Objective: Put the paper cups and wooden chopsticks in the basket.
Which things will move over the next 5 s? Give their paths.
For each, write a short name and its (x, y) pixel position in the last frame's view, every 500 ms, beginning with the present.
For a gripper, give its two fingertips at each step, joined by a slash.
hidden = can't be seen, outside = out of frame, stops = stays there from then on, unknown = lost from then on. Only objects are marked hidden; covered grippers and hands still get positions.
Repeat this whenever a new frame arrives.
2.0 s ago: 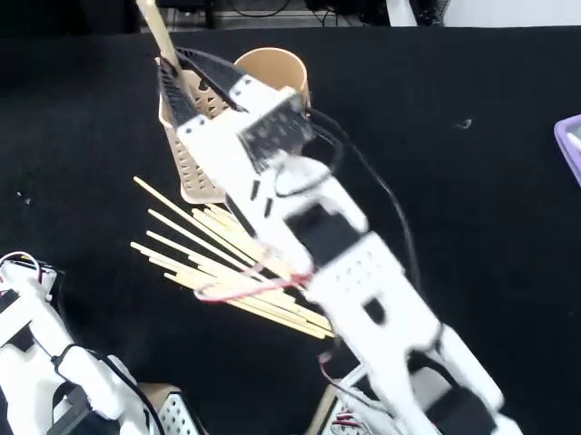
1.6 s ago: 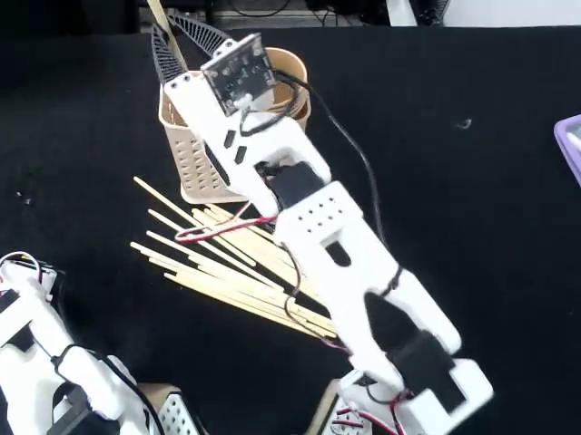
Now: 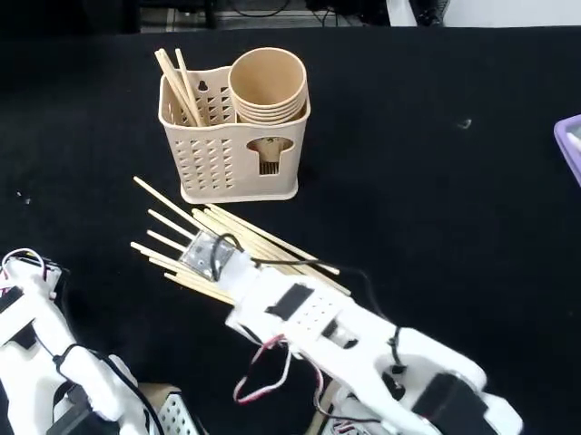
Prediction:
wooden chopstick: (220, 267) (225, 274) (225, 276) (234, 275) (201, 234) (182, 204) (199, 168) (214, 44) (195, 39) (206, 80) (218, 100)
wooden chopstick: (216, 284) (201, 284) stops
wooden chopstick: (227, 291) (225, 284) (227, 285) (230, 283) (212, 242) (210, 238) (245, 310) stops
wooden chopstick: (263, 293) (262, 294) (261, 294) (261, 292) (252, 270) (261, 271) (304, 319) stops
right gripper: (245, 304)/(264, 281) (245, 293)/(257, 281) (246, 290)/(265, 270) (249, 292)/(258, 282) (208, 246)/(218, 236) (182, 211)/(192, 201) (195, 168)/(206, 159) (200, 25)/(218, 19) (178, 12)/(194, 5) (186, 55)/(222, 42) (213, 202)/(245, 181)

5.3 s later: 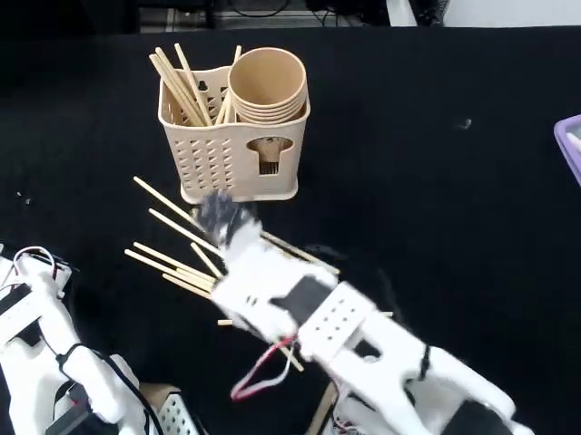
wooden chopstick: (208, 277) (208, 277) (208, 277) (208, 277) (197, 271) (182, 250) (194, 276) (194, 275) (195, 275) (198, 275) (200, 275)
wooden chopstick: (200, 284) (200, 284) (199, 285) (199, 286) (195, 294) (197, 299) stops
wooden chopstick: (241, 311) (241, 311) (241, 312) (240, 313) (235, 321) stops
wooden chopstick: (255, 304) (255, 304) (254, 305) (253, 306) (247, 296) (243, 276) (249, 290) (250, 298) (241, 295) stops
wooden chopstick: (247, 307) (247, 307) (247, 307) (247, 307) (246, 297) (247, 281) (256, 285) (251, 284) (240, 283) (235, 277) (231, 271)
wooden chopstick: (305, 318) (301, 304) (300, 304) (298, 303) (284, 307) (268, 295) hidden hidden hidden hidden (245, 279)
right gripper: (229, 288)/(256, 263) (238, 323)/(259, 295) (238, 320)/(255, 297) (238, 318)/(250, 299) (236, 302)/(245, 290) (235, 286)/(244, 276) (239, 295)/(257, 274) (241, 291)/(256, 274) (229, 287)/(239, 276) (224, 281)/(233, 270) (218, 274)/(228, 264)

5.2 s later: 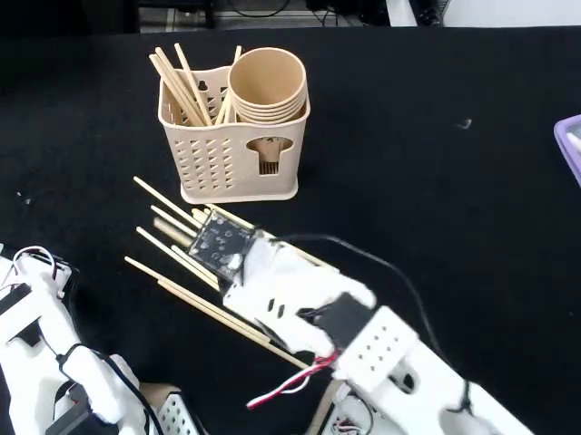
wooden chopstick: (202, 275) (202, 275) (202, 275) (202, 275) (201, 276) (200, 276) (200, 276) (212, 271) (225, 265) stops
wooden chopstick: (197, 299) (197, 299) (197, 299) (197, 299) (197, 299) (197, 299) (197, 299) (207, 287) (216, 275) (227, 276) (227, 276)
wooden chopstick: (233, 324) (233, 324) (233, 324) (233, 324) (233, 324) (233, 324) (233, 324) (244, 309) (254, 295) (260, 304) hidden
wooden chopstick: (240, 295) (240, 295) (240, 295) (240, 295) hidden hidden hidden hidden (243, 284) (249, 295) hidden
wooden chopstick: (229, 269) (189, 130) (180, 65) (192, 49) (198, 64) (202, 88) (207, 112) stops
wooden chopstick: (245, 279) (196, 137) (183, 70) (195, 54) (204, 68) (212, 89) (221, 111) stops
right gripper: (216, 272)/(225, 262) (173, 124)/(189, 114) (161, 47)/(179, 37) (170, 17)/(186, 9) (183, 100)/(201, 85) (197, 211)/(217, 188) (211, 323)/(234, 290) (224, 301)/(241, 279) (238, 279)/(248, 268) (240, 286)/(254, 269) (221, 295)/(241, 272)

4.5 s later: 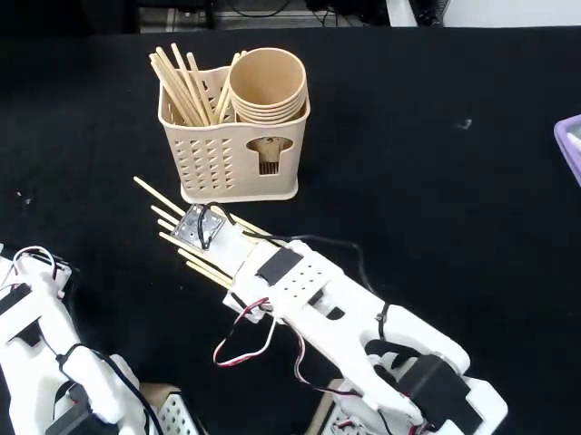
wooden chopstick: (227, 276) (227, 276) (224, 280) (222, 283) hidden (216, 300) (216, 300) (216, 300) (211, 291) (194, 235) (187, 186)
wooden chopstick: (260, 304) hidden hidden (260, 304) hidden (239, 313) (239, 314) (238, 314) (233, 302) (215, 251) (203, 205)
wooden chopstick: (249, 295) hidden hidden hidden hidden (260, 331) stops
right gripper: (240, 286)/(254, 269) (221, 295)/(241, 272) (212, 299)/(232, 275) (206, 298)/(226, 275) (206, 297)/(223, 277) (209, 301)/(220, 288) (208, 303)/(222, 286) (203, 304)/(218, 287) (201, 290)/(210, 280) (188, 241)/(198, 231) (181, 191)/(195, 180)

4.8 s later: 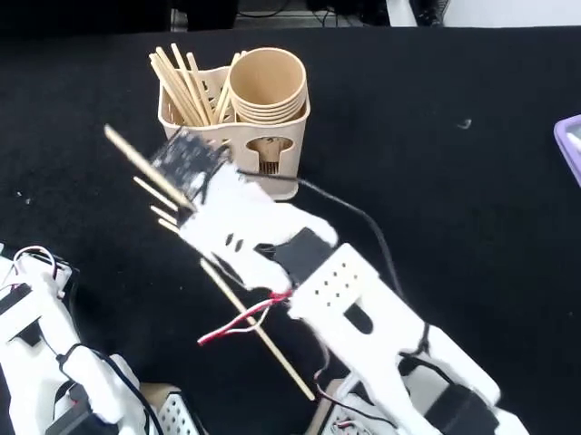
wooden chopstick: (216, 250) (216, 250) (216, 250) (216, 250) (216, 250) (216, 250) (211, 254) (198, 266) (198, 266) (198, 266) (201, 263)
wooden chopstick: (227, 261) (227, 261) (227, 261) (227, 261) (227, 261) (227, 261) (220, 270) (209, 291) (224, 306) (224, 300) (228, 286)
wooden chopstick: (183, 201) (194, 163) (204, 124) (214, 86) (197, 107) stops
wooden chopstick: (205, 220) (200, 182) (195, 143) (191, 105) stops
wooden chopstick: (258, 330) (260, 329) (263, 327) (265, 326) (265, 326) (265, 326) (271, 328) (272, 327) (271, 330) hidden hidden
wooden chopstick: (207, 112) (203, 112) (199, 112) stops
right gripper: (181, 211)/(191, 201) (182, 160)/(201, 148) (183, 109)/(212, 95) (184, 58)/(222, 42) (227, 249)/(256, 227) (239, 306)/(261, 277) (240, 289)/(251, 277) (240, 301)/(252, 287) (241, 313)/(259, 289) (214, 301)/(233, 277) (211, 284)/(222, 271)

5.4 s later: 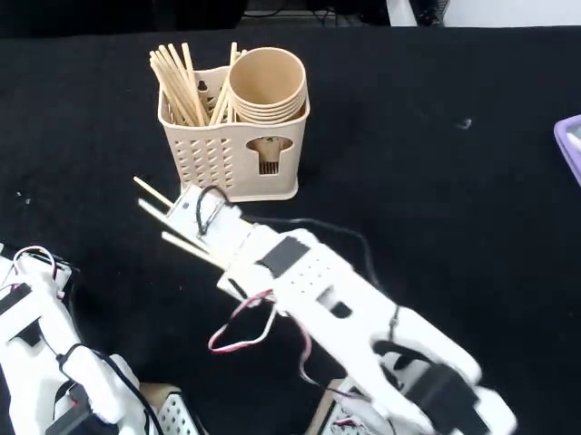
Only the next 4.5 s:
wooden chopstick: (207, 248) (163, 163) (198, 89) (188, 40) (186, 36) (204, 48) (222, 59) (213, 75) (204, 91) (195, 107)
wooden chopstick: (238, 272) (211, 201) (259, 261) (247, 289) stops
wooden chopstick: hidden (218, 207) (195, 91) (186, 45) (184, 41) (187, 76) (191, 111) (189, 113) (188, 115) (187, 118)
right gripper: (222, 266)/(232, 256) (193, 205)/(203, 194) (169, 56)/(185, 45) (158, 0)/(175, 0) (161, 0)/(177, 0) (179, 38)/(201, 30) (198, 76)/(225, 61) (224, 144)/(249, 127) (249, 211)/(272, 192) (275, 279)/(296, 258)

